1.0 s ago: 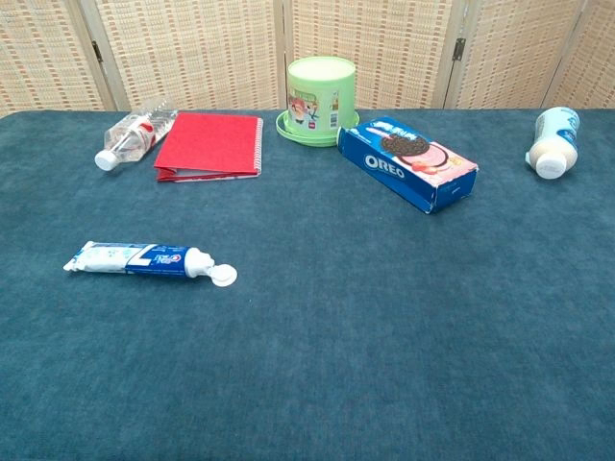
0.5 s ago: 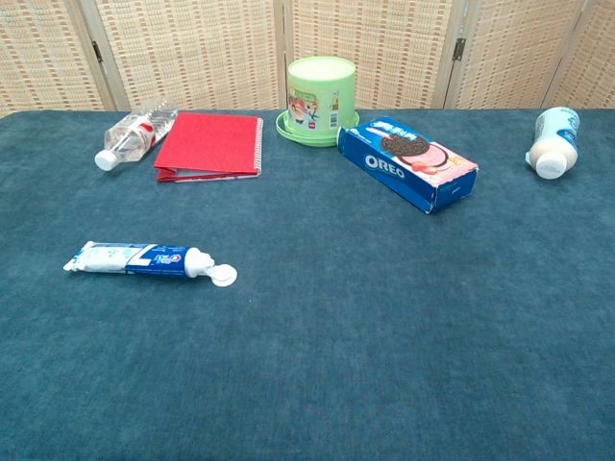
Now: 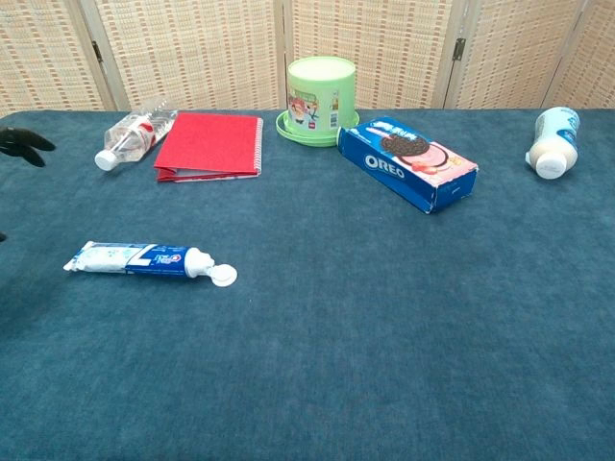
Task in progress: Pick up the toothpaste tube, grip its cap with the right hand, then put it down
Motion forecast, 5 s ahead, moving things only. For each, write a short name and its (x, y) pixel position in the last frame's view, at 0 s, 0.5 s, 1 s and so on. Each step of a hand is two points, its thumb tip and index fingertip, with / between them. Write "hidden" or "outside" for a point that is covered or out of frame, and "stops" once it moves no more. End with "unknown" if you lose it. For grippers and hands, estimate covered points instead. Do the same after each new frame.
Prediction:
blue and white toothpaste tube: (148, 260) (148, 260) (148, 260) (148, 252) (167, 217) (232, 140) (275, 103) (290, 100) (279, 138) (265, 123) (272, 108)
left robot hand: (5, 237)/(53, 148) (121, 264)/(159, 211) (133, 277)/(155, 243) (141, 262)/(151, 239) (163, 228)/(168, 200) (218, 157)/(226, 121) (258, 122)/(267, 81) (271, 120)/(281, 77) (265, 155)/(276, 115) (251, 142)/(260, 101) (258, 128)/(265, 86)
right robot hand: outside outside outside outside outside (529, 131)/(613, 10) (474, 116)/(558, 0) (414, 101)/(469, 0) (396, 92)/(444, 0) (402, 85)/(446, 0) (419, 16)/(459, 0)

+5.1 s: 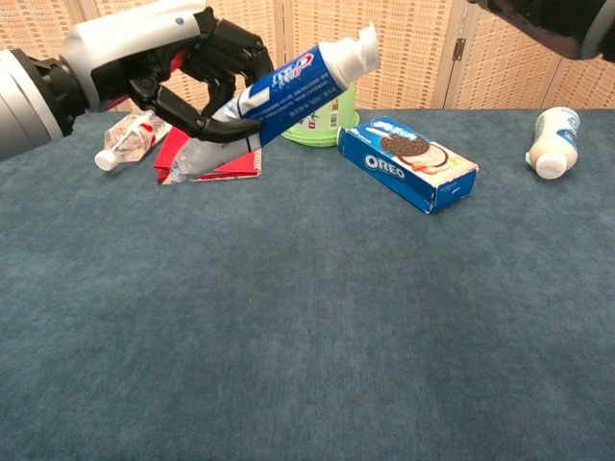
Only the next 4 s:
blue and white toothpaste tube: (274, 105) (284, 97) (287, 88) (287, 82) (286, 86) (269, 119) (229, 193) (211, 249) (219, 265)
left robot hand: (260, 125)/(267, 83) (269, 118)/(276, 74) (274, 111)/(280, 66) (274, 105)/(279, 59) (273, 107)/(278, 62) (258, 136)/(265, 96) (223, 204)/(235, 174) (190, 230)/(216, 191) (77, 184)/(104, 139)
right robot hand: (423, 0)/(461, 0) (371, 0)/(401, 0) (343, 0)/(369, 0) (326, 0)/(353, 0) (315, 0)/(339, 0) (383, 1)/(413, 0) (490, 0)/(529, 0) outside outside

